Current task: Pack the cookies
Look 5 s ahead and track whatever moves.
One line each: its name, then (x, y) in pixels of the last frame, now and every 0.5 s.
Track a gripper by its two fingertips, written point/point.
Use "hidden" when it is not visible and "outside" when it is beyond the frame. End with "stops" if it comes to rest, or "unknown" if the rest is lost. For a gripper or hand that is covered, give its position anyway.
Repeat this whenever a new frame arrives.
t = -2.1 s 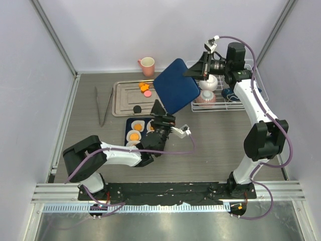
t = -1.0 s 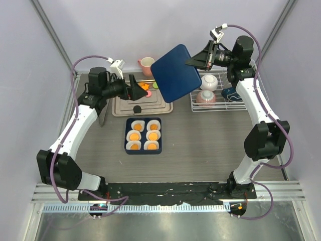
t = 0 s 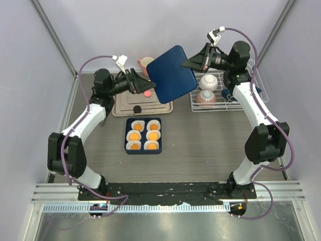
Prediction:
dark blue tin lid: (172, 75) (172, 77) (172, 80) (171, 83) (166, 83) (154, 90) (145, 113) (143, 125) stops
robot's left gripper: (150, 84)/(156, 84) (157, 86)/(161, 86) (157, 88)/(159, 88) (155, 86)/(156, 86) (151, 84)/(152, 83) (138, 87)/(139, 87) (129, 113)/(130, 112) (130, 123)/(130, 123) (130, 120)/(130, 120) (130, 123)/(131, 122) (129, 123)/(130, 122)
robot's right gripper: (181, 65)/(181, 65) (181, 67)/(181, 68) (182, 72)/(183, 73) (183, 77)/(183, 78) (181, 82)/(184, 84) (181, 86)/(186, 88) (182, 86)/(188, 88) (180, 89)/(187, 90) stops

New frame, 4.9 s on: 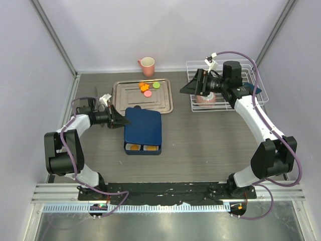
dark blue tin lid: (143, 127) (143, 127) (143, 131) stops
robot's left gripper: (130, 123)/(130, 122) (130, 123)/(130, 122) (130, 127)/(130, 126) (129, 129)/(130, 129) (130, 128)/(130, 127) (128, 127)/(129, 126) (127, 130)/(128, 128) (125, 131)/(126, 128) (123, 131)/(125, 129) (122, 131)/(124, 129) (120, 130)/(122, 128)
robot's right gripper: (180, 91)/(188, 92) (180, 91)/(188, 92) (173, 102)/(182, 101) (169, 118)/(179, 116) (166, 123)/(177, 120) (166, 123)/(177, 119) (167, 124)/(177, 120) (165, 127)/(175, 123) (160, 136)/(170, 131) (154, 137)/(164, 132) (152, 136)/(162, 131)

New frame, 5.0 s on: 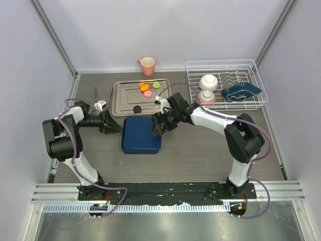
robot's left gripper: (121, 131)/(122, 128) (118, 131)/(120, 128) (118, 131)/(120, 129) (117, 132)/(119, 130) (118, 132)/(122, 130) (120, 133)/(124, 130) (122, 135)/(125, 132) (124, 137)/(127, 134) (125, 136)/(127, 135) (124, 137)/(128, 134) (123, 129)/(127, 126)

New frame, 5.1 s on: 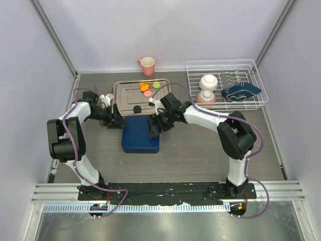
robot's left gripper: (123, 127)/(127, 124) (123, 127)/(128, 124) (127, 123)/(128, 122) (125, 129)/(129, 125) (122, 135)/(128, 131) (119, 142)/(126, 138) (121, 143)/(126, 141) (125, 144)/(129, 141) (128, 142)/(131, 139) (127, 141)/(131, 138) (125, 136)/(132, 133)

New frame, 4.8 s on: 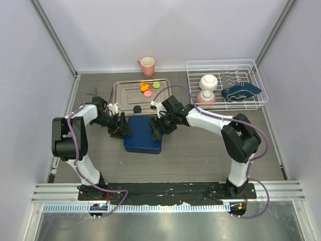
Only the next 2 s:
robot's left gripper: (125, 138)/(132, 134) (123, 130)/(131, 128) (104, 103)/(120, 106) (89, 82)/(109, 83) (90, 79)/(108, 78)
robot's right gripper: (153, 140)/(163, 134) (159, 127)/(171, 120) (180, 93)/(197, 84) (192, 75)/(212, 69) (196, 72)/(217, 67)

